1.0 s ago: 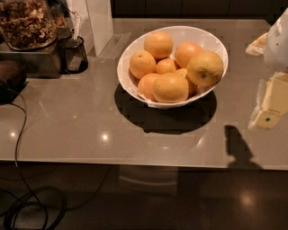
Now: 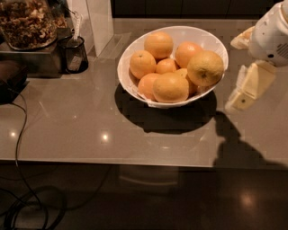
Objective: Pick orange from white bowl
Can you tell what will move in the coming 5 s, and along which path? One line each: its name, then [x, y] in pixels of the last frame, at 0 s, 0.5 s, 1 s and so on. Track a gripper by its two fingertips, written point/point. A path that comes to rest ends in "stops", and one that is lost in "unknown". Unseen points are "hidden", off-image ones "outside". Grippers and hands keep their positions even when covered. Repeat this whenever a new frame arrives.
large yellowish orange: [205, 68] [205, 68] [205, 68] [205, 68] [205, 68] [205, 68] [205, 68] [206, 65] [207, 58] [211, 60] [222, 66]
robot gripper: [228, 110]/[232, 44] [209, 96]/[215, 40] [203, 91]/[212, 40] [201, 89]/[208, 43] [198, 83]/[203, 53] [198, 83]/[203, 53] [198, 83]/[203, 53] [198, 81]/[203, 50] [199, 75]/[204, 41] [203, 76]/[206, 42] [212, 84]/[216, 47]

